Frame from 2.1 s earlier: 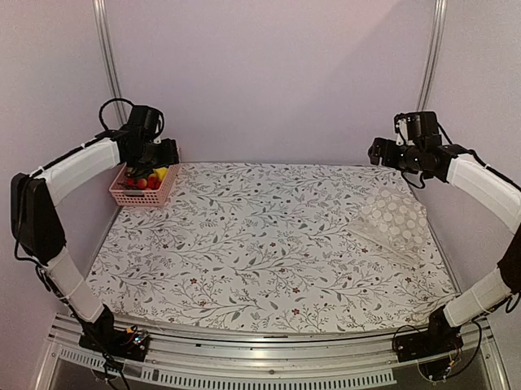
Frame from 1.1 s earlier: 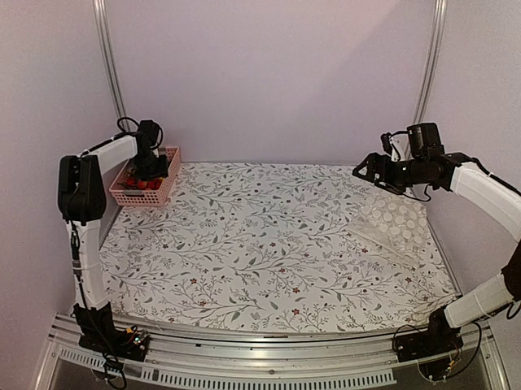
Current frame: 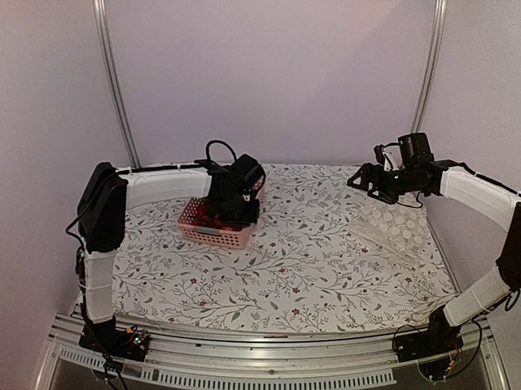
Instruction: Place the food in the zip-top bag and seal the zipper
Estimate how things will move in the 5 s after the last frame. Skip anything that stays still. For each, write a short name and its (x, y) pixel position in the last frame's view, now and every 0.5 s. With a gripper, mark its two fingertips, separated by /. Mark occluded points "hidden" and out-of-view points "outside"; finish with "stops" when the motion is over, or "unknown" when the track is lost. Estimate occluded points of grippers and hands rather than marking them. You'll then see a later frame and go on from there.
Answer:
pink plastic basket: (223, 214) (231, 218) (233, 217) (232, 217) (224, 219) (218, 224) stops
clear dotted zip-top bag: (392, 225) (392, 225) (392, 225) (392, 225) (394, 225) (396, 226) (386, 219) (360, 204) (335, 189) (318, 189) (306, 188)
purple eggplant: hidden hidden (222, 193) (222, 193) (209, 197) (204, 202) stops
yellow pear: hidden hidden (253, 214) (253, 213) (245, 214) (240, 219) stops
green bell pepper: hidden hidden (229, 215) (228, 215) (219, 218) (215, 223) stops
red tomato: hidden hidden (243, 193) (242, 193) (228, 196) (224, 201) stops
green cucumber: hidden hidden (252, 205) (251, 205) (240, 205) (235, 210) stops
red-orange mango: (203, 211) (209, 216) (211, 217) (211, 217) (202, 221) (197, 227) stops
bunch of red lychees: (219, 225) (230, 230) (233, 231) (233, 231) (227, 233) (221, 238) stops
robot's left gripper: (247, 224)/(247, 224) (260, 216)/(278, 216) (182, 201)/(197, 200) (193, 219)/(199, 219) (185, 229)/(185, 229) (176, 219)/(188, 219) (177, 207)/(189, 206) (181, 191)/(194, 188) (213, 164)/(228, 159) (255, 180)/(273, 177) (270, 190)/(283, 188)
robot's right gripper: (349, 183)/(368, 193) (352, 196)/(369, 204) (360, 225)/(380, 223) (368, 232)/(384, 227) (373, 239)/(384, 234) (374, 243)/(387, 236) (381, 241)/(390, 234) (382, 223)/(382, 223) (339, 183)/(339, 183) (311, 187)/(311, 187) (299, 179)/(299, 179)

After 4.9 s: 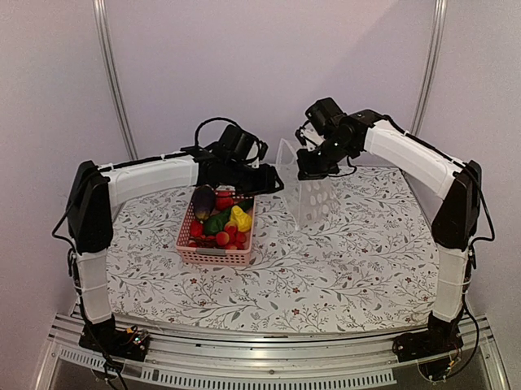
clear dotted zip-top bag: (306, 188) (306, 193) (299, 184) (298, 177) (305, 172) (320, 179) (332, 185) (335, 190) (339, 191) (349, 190) (354, 190)
robot's left gripper: (269, 190)/(283, 187) (283, 186)/(283, 186) (287, 172)/(287, 172) (287, 175)/(287, 175) (271, 185)/(284, 181) (237, 183)/(257, 183) (201, 219)/(224, 220) (184, 197)/(209, 193) (191, 195)/(216, 192) stops
robot's right gripper: (300, 178)/(300, 178) (298, 184)/(299, 184) (290, 182)/(304, 179) (305, 178)/(306, 177) (324, 156)/(324, 156) (335, 172)/(335, 172) (348, 185)/(348, 185) (349, 188)/(349, 188) (353, 188)/(353, 188) (375, 178)/(375, 178) (369, 188)/(369, 188)

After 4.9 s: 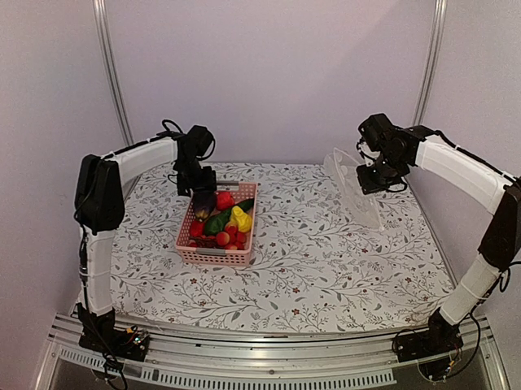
clear dotted zip-top bag: (354, 190) (353, 191) (352, 193) (350, 194) (341, 197) (331, 197) (326, 204) (323, 208) (326, 209) (329, 213) (329, 212)
purple eggplant: (204, 202) (204, 202) (207, 199) (206, 187) (265, 182) (298, 191) (304, 201) (316, 216) (333, 223) (339, 227) (340, 226)
robot's left gripper: (191, 195)/(212, 192) (195, 197)/(216, 194) (197, 204)/(218, 201) (197, 192)/(216, 188) (257, 174)/(273, 169) (291, 196)/(305, 192) (294, 202)/(309, 196) (292, 193)/(315, 182) (277, 165)/(300, 155) (203, 216)/(228, 215) (226, 206)/(243, 206)
robot's right gripper: (369, 187)/(369, 187) (366, 189)/(366, 189) (364, 191)/(364, 191) (361, 192)/(361, 192) (345, 197)/(345, 197) (328, 191)/(328, 191) (321, 198)/(321, 198) (321, 195)/(321, 195) (336, 183)/(336, 183) (335, 198)/(335, 198) (335, 196)/(335, 196)

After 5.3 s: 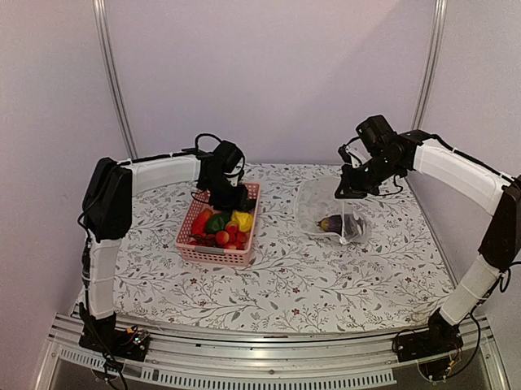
clear dotted zip-top bag: (330, 212) (329, 212) (327, 210) (320, 210) (314, 211) (312, 210) (315, 212) (317, 198) (328, 184) (356, 189) (340, 204)
purple eggplant: (340, 225) (340, 225) (337, 224) (330, 224) (330, 228) (334, 231) (335, 232) (317, 217) (319, 205) (376, 213) (356, 217)
yellow pear: (242, 219) (238, 207) (254, 178) (292, 182) (310, 213) (315, 226) (315, 227) (311, 220) (324, 213) (372, 212) (353, 221)
robot's left gripper: (232, 210)/(246, 210) (233, 207)/(242, 207) (235, 157)/(244, 155) (292, 166)/(299, 165) (296, 172)/(317, 170) (264, 173)/(285, 171) (273, 213)/(283, 212) (297, 192)/(297, 192) (313, 170)/(327, 165) (258, 166)/(287, 169) (199, 185)/(223, 184)
robot's right gripper: (337, 196)/(337, 196) (339, 195)/(339, 195) (339, 194)/(339, 194) (331, 192)/(331, 192) (324, 189)/(324, 189) (323, 191)/(323, 191) (322, 191)/(322, 191) (333, 187)/(335, 188) (354, 170)/(354, 170) (359, 179)/(359, 179) (345, 187)/(345, 187)

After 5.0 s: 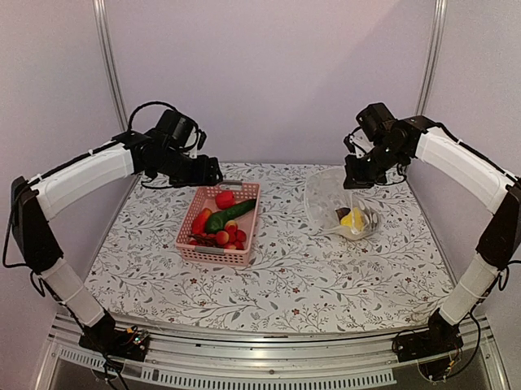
clear dotted zip-top bag: (340, 204) (337, 207) (338, 211) (339, 213) (337, 215) (333, 217) (323, 221) (314, 218) stops
purple eggplant: (357, 217) (354, 219) (353, 221) (353, 222) (351, 224) (347, 228) (340, 238) (337, 246) (338, 241) (340, 242) (336, 242)
yellow pear: (353, 221) (351, 223) (351, 226) (351, 228) (349, 230) (344, 234) (333, 241) (319, 246) stops
green bell pepper: (216, 223) (215, 223) (215, 223) (214, 224) (235, 185) (274, 161) (317, 198) (306, 236) (304, 236) (305, 240) (310, 240)
robot's left gripper: (199, 182)/(223, 180) (204, 218)/(227, 221) (211, 216)/(232, 220) (208, 220)/(228, 224) (212, 205)/(227, 208) (276, 145)/(288, 145) (314, 185)/(331, 189) (295, 162)/(320, 165) (272, 223)/(291, 224) (274, 221)/(291, 220) (267, 239)/(284, 237)
robot's right gripper: (345, 187)/(345, 187) (341, 192)/(341, 192) (344, 197)/(344, 197) (346, 197)/(346, 197) (346, 197)/(346, 197) (340, 196)/(340, 196) (335, 193)/(335, 193) (331, 188)/(331, 188) (327, 187)/(327, 187) (328, 192)/(328, 192) (327, 197)/(327, 197)

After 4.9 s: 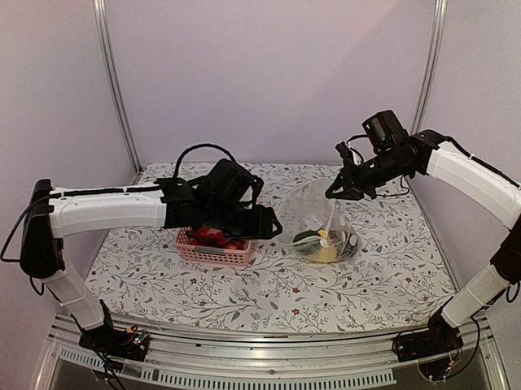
clear dotted zip-top bag: (317, 222) (316, 211) (319, 204) (326, 206) (319, 209) (313, 210) (312, 210) (314, 212) stops
purple eggplant: (342, 244) (319, 237) (314, 234) (336, 237) (331, 230) (320, 221) stops
yellow pear: (323, 247) (312, 240) (311, 236) (324, 236) (321, 235) stops
green bell pepper: (307, 242) (320, 235) (330, 229) (335, 225) (313, 228) (306, 230) (306, 230) (307, 231) (309, 234) stops
red tomato: hidden hidden (225, 200) (225, 200) (225, 200) (225, 200) (225, 200) (226, 200) (226, 196) (231, 177) (277, 174)
robot's left gripper: (260, 231)/(280, 229) (294, 219)/(294, 219) (316, 185)/(316, 185) (301, 195)/(317, 191) (258, 186)/(279, 187) (200, 196)/(221, 194) (208, 197)/(231, 194) (215, 202)/(234, 199) (217, 201)/(233, 198) (221, 179)/(237, 175) (282, 180)/(295, 183)
robot's right gripper: (327, 196)/(327, 196) (325, 204)/(333, 206) (343, 200)/(343, 200) (342, 202)/(342, 202) (332, 191)/(332, 191) (327, 191)/(327, 191) (327, 192)/(327, 192) (330, 194)/(330, 194) (331, 198)/(331, 198) (332, 199)/(332, 199) (326, 197)/(326, 197)

